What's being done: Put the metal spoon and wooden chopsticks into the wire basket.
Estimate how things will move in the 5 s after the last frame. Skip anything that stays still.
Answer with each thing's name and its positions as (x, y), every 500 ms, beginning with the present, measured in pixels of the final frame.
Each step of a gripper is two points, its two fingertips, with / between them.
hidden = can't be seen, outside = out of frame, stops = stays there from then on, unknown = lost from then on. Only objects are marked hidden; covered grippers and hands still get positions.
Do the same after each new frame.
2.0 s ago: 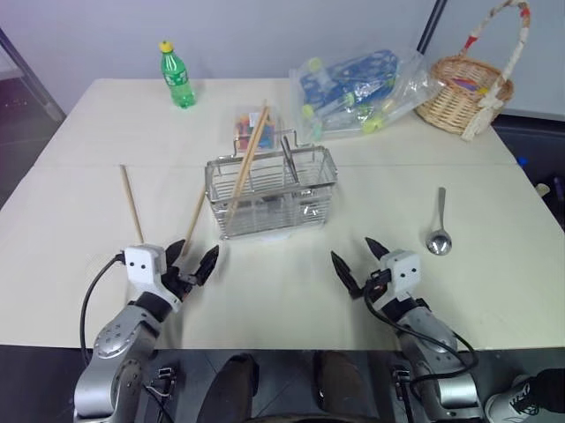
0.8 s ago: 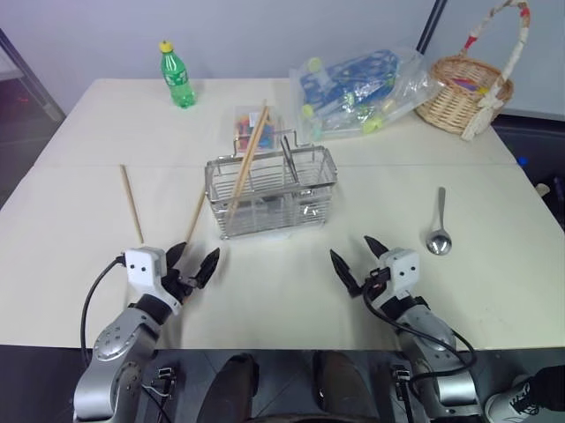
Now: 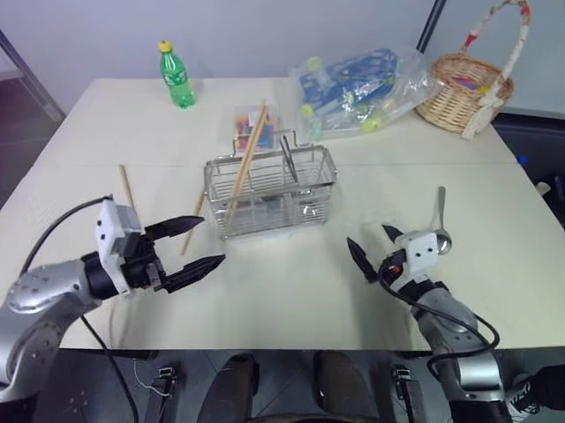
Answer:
metal spoon: (440, 222) (440, 222) (440, 222) (440, 222) (440, 222) (413, 162) (387, 102) (353, 60) (294, 91) (295, 149) (305, 174)
left gripper: (205, 219)/(226, 256) (236, 211)/(249, 256) (237, 211)/(252, 255) (239, 216)/(256, 259) (236, 209)/(256, 252) (228, 204)/(249, 246) (220, 199)/(243, 240) (212, 195)/(237, 234) (203, 194)/(233, 227) (196, 189)/(229, 221) (192, 184)/(226, 215)
right gripper: (346, 236)/(381, 225) (385, 211)/(426, 205) (424, 198)/(465, 195) (417, 208)/(460, 207) (427, 209)/(448, 209) (404, 145)/(420, 145) (381, 82)/(392, 80) (347, 37)/(355, 35) (290, 86)/(297, 85) (275, 117)/(294, 113) (275, 108)/(317, 97)

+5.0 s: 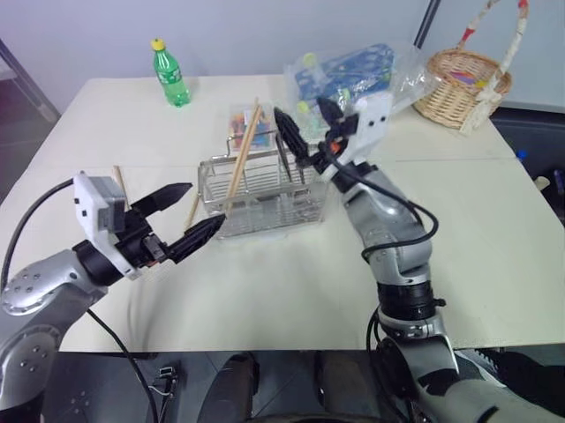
wooden chopstick: (194, 219) (194, 219) (194, 219) (194, 219) (194, 219) (194, 219) (194, 219) (194, 219) hidden hidden (141, 147)
left gripper: (192, 184)/(226, 215) (132, 184)/(170, 203) (132, 193)/(173, 205) (130, 195)/(175, 201) (132, 196)/(178, 198) (162, 192)/(207, 194) (164, 197)/(212, 199) (160, 203)/(206, 206) (174, 206)/(197, 208) (185, 207)/(190, 208) (138, 146)/(144, 146)
right gripper: (275, 108)/(317, 97) (315, 135)/(357, 110) (320, 187)/(353, 155) (323, 221)/(351, 183) (324, 245)/(349, 204) (320, 241)/(347, 198) (320, 236)/(348, 195) (320, 234)/(348, 192) (322, 235)/(349, 193) (324, 238)/(350, 196) (328, 245)/(352, 199)

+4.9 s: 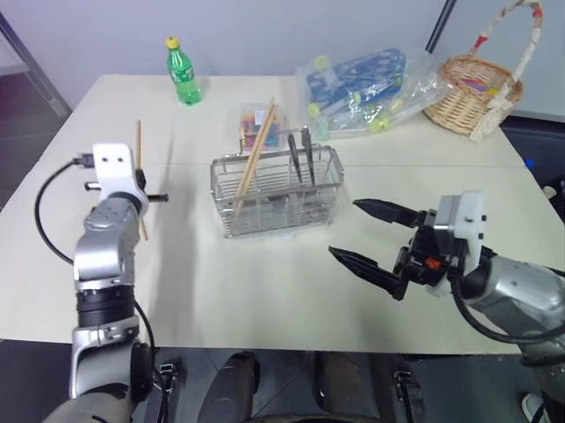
wooden chopstick: (139, 167) (149, 67) (222, 69) (240, 88) (254, 119) (241, 165) stops
wooden chopstick: (132, 204) (132, 204) hidden hidden (132, 204) (132, 204) (132, 204) (132, 204) (132, 204) (132, 204) (120, 204)
left gripper: (136, 170)/(141, 170) (147, 50)/(154, 52) (223, 43)/(230, 45) (236, 93)/(242, 95) (247, 114)/(258, 118) (206, 93)/(236, 101) (93, 60)/(133, 52) (56, 185)/(103, 181) (89, 193)/(136, 186) (94, 204)/(139, 196) (117, 202)/(122, 201)
right gripper: (328, 248)/(352, 202) (326, 234)/(353, 189) (324, 222)/(355, 182) (320, 226)/(351, 184) (317, 219)/(348, 179) (316, 222)/(346, 179) (312, 242)/(336, 192) (320, 270)/(335, 211) (320, 263)/(335, 205) (320, 251)/(339, 197) (320, 245)/(340, 190)

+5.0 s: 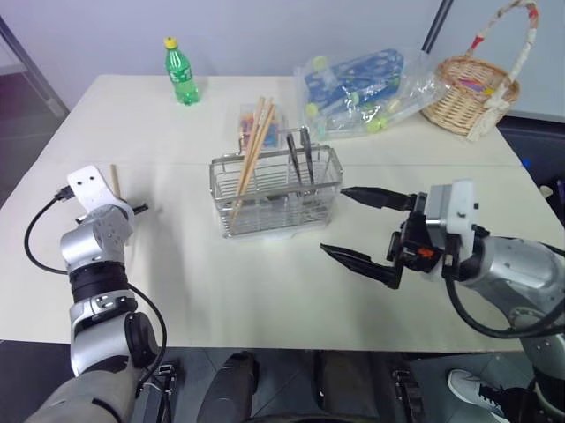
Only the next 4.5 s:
wooden chopstick: (120, 204) (132, 137) (144, 69) (182, 43) (215, 75) (232, 98) (245, 119) (251, 128) stops
left gripper: (117, 202)/(122, 201) (128, 126)/(134, 125) (140, 50)/(146, 50) (177, 27)/(183, 28) (213, 73)/(219, 74) (224, 91)/(235, 94) (229, 103)/(247, 108) (221, 101)/(248, 108) (188, 81)/(219, 88) (149, 104)/(186, 118)
right gripper: (320, 245)/(340, 190) (326, 232)/(351, 183) (332, 219)/(362, 176) (341, 208)/(373, 169) (339, 209)/(369, 170) (337, 206)/(368, 168) (337, 203)/(367, 164) (336, 198)/(366, 160) (338, 191)/(368, 155) (344, 185)/(375, 152)

